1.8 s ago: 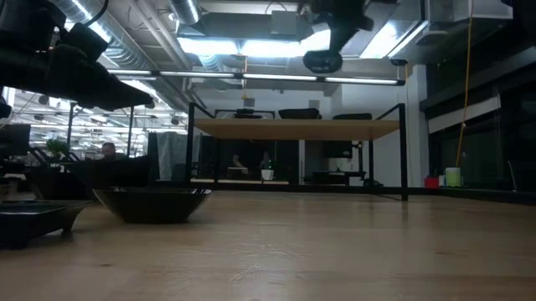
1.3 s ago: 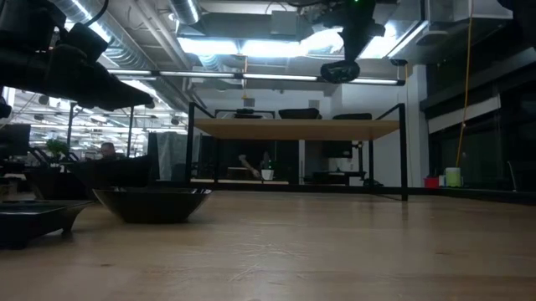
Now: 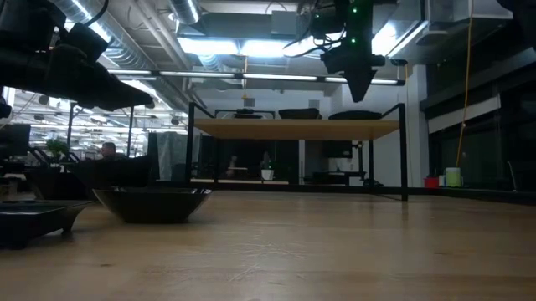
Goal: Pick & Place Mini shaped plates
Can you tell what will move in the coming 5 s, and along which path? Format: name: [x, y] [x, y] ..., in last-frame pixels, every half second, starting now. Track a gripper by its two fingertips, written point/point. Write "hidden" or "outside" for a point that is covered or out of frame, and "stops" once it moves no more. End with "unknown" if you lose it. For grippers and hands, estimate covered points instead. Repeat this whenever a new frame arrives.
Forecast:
robot's right gripper: [358, 106]/[362, 104] [351, 105]/[354, 105] [350, 96]/[351, 97] [335, 58]/[335, 58] [342, 20]/[342, 20] [416, 19]/[415, 19] [397, 75]/[397, 75] [367, 109]/[366, 109] [388, 121]/[388, 122] [411, 115]/[411, 115] [408, 112]/[407, 114]

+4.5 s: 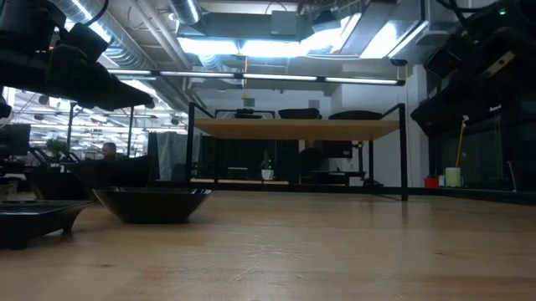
robot's left gripper: [151, 100]/[149, 98] [151, 100]/[149, 98] [151, 100]/[149, 98] [151, 100]/[149, 98] [151, 100]/[149, 98] [151, 100]/[149, 98] [151, 100]/[149, 98] [151, 100]/[149, 98] [152, 97]/[150, 92] [149, 96]/[147, 94] [159, 87]/[160, 88]
robot's right gripper: [411, 115]/[411, 115] [408, 112]/[407, 114] [416, 100]/[414, 102] [433, 84]/[430, 86] [430, 88]/[427, 90] [423, 103]/[421, 104] stops

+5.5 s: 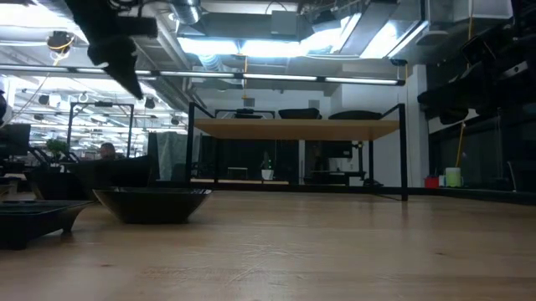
black angular mini plate: hidden hidden hidden hidden hidden hidden hidden [130, 147] [160, 120] [191, 87] [223, 50]
robot's left gripper: [143, 100]/[143, 101] [116, 132]/[117, 133] [105, 150]/[106, 153] [104, 158]/[103, 164] [108, 163]/[107, 168] [103, 168]/[102, 170] [103, 168]/[103, 168] [130, 139]/[130, 139] [153, 109]/[153, 109] [198, 54]/[198, 54] [221, 21]/[221, 21]

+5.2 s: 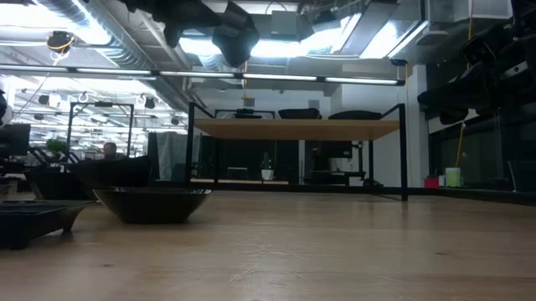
black angular mini plate: [235, 35] [250, 32] [284, 43] [302, 77] [300, 85] [299, 93] [299, 101] [299, 109] [299, 115] stops
robot's left gripper: [222, 21]/[222, 21] [241, 22]/[241, 22] [274, 38]/[274, 38] [291, 74]/[291, 74] [292, 83]/[292, 83] [292, 87]/[292, 87] [289, 87]/[289, 89] [287, 85]/[288, 89] [252, 96]/[250, 101] [204, 96]/[203, 99] [171, 90]/[171, 93]

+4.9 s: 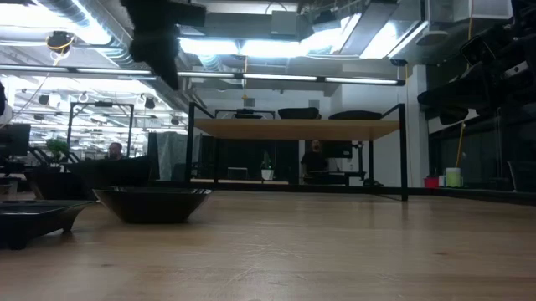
robot's left gripper: [178, 88]/[178, 91] [136, 122]/[135, 126] [137, 137]/[138, 139] [133, 122]/[137, 122] [123, 130]/[129, 130] [115, 144]/[124, 146] [127, 171]/[130, 174] [121, 182]/[122, 187] [118, 186]/[119, 191] [122, 183]/[122, 183] [138, 156]/[138, 156]

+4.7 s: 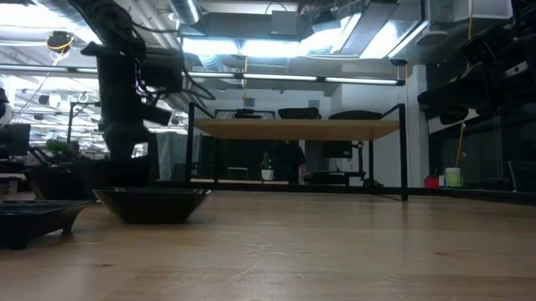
black square mini plate: hidden hidden hidden [183, 88] [204, 60] [219, 50] [238, 67] [249, 94] [245, 100] [244, 107] [244, 113]
robot's left gripper: [128, 174]/[128, 174] [142, 143]/[142, 143] [153, 113]/[153, 113] [181, 80]/[181, 80] [200, 46]/[200, 46] [215, 41]/[215, 41] [236, 61]/[236, 61] [248, 89]/[248, 89] [245, 95]/[245, 95] [241, 100]/[243, 101] [239, 99]/[246, 102]

